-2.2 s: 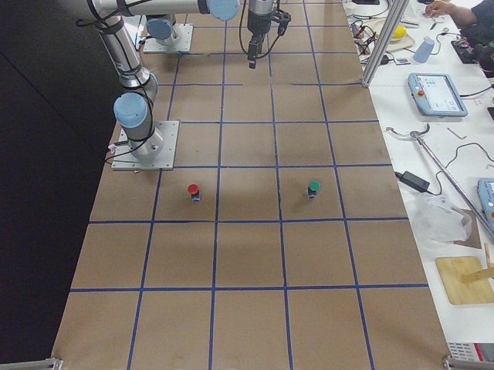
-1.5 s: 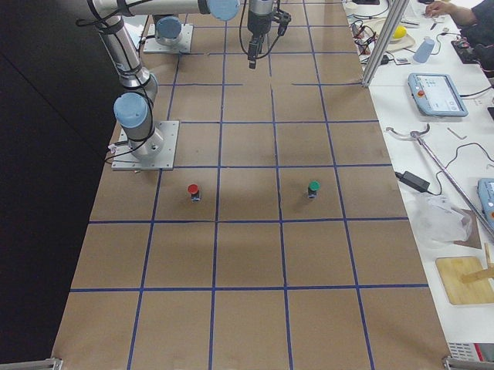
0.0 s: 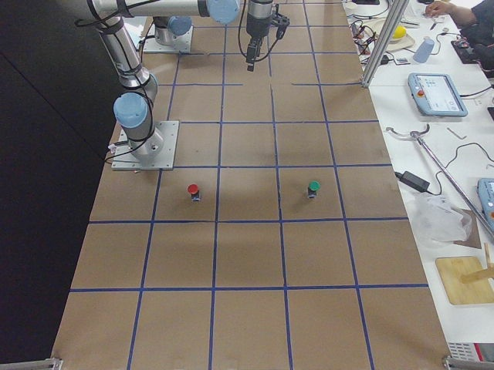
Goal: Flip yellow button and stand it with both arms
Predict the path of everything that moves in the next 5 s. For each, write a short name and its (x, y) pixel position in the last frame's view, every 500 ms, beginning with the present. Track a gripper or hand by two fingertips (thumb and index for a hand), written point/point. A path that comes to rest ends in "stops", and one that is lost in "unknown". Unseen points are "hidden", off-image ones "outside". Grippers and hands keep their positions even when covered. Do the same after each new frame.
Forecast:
robot's left gripper: (266, 5)/(255, 10) (265, 8)/(257, 12) (262, 11)/(258, 13) (264, 9)/(260, 9) (262, 8)/(260, 6) (257, 6)/(256, 1) outside stops
robot's right gripper: (256, 58)/(250, 71) (256, 58)/(250, 71) (256, 58)/(250, 71) (256, 58)/(250, 71) (258, 59)/(252, 72) (265, 51)/(256, 67) (276, 31)/(259, 46) (278, 4)/(257, 16) outside/(248, 7) outside/(245, 4) outside/(246, 1)

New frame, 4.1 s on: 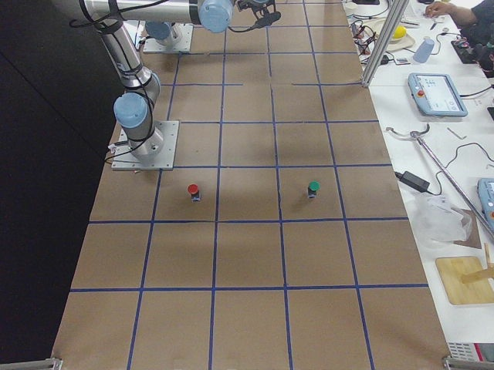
yellow push button: hidden hidden hidden hidden hidden hidden (261, 77) (259, 117) (257, 150) (258, 166) (259, 181)
human hand: (430, 16)/(425, 14) (430, 16)/(425, 14) (430, 16)/(425, 14) (430, 16)/(425, 14) (430, 16)/(425, 14) (430, 16)/(425, 14) (430, 16)/(425, 14) (438, 11)/(434, 9) (445, 7)/(442, 6) (449, 9)/(445, 7) (452, 10)/(448, 8)
robot's left gripper: outside outside outside outside outside (253, 8)/outside (258, 19)/(257, 10) (264, 6)/(263, 9) outside outside outside
robot's right gripper: outside/(247, 8) outside/(245, 3) outside/(246, 1) outside/(251, 1) outside/(253, 3) (273, 20)/(263, 24) (264, 70)/(256, 76) (257, 120)/(254, 128) (261, 149)/(262, 156) (255, 170)/(257, 176) (261, 177)/(263, 184)

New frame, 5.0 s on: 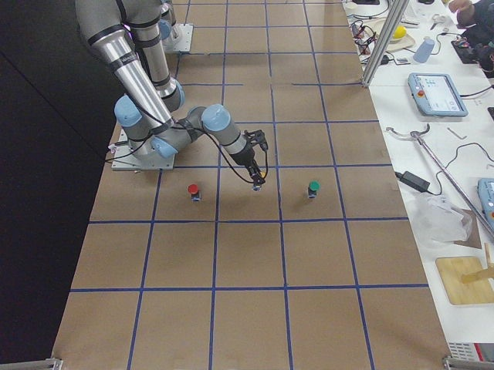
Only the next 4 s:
human hand: (452, 10)/(448, 8) outside outside (466, 27)/(461, 25) outside outside outside outside outside
robot's right gripper: (260, 176)/(262, 182) (261, 184)/(263, 190) (261, 182)/(263, 189) (261, 178)/(263, 185) (255, 178)/(258, 192) (250, 166)/(252, 183) (256, 131)/(254, 151) (257, 81)/(254, 98) (248, 50)/(246, 65)

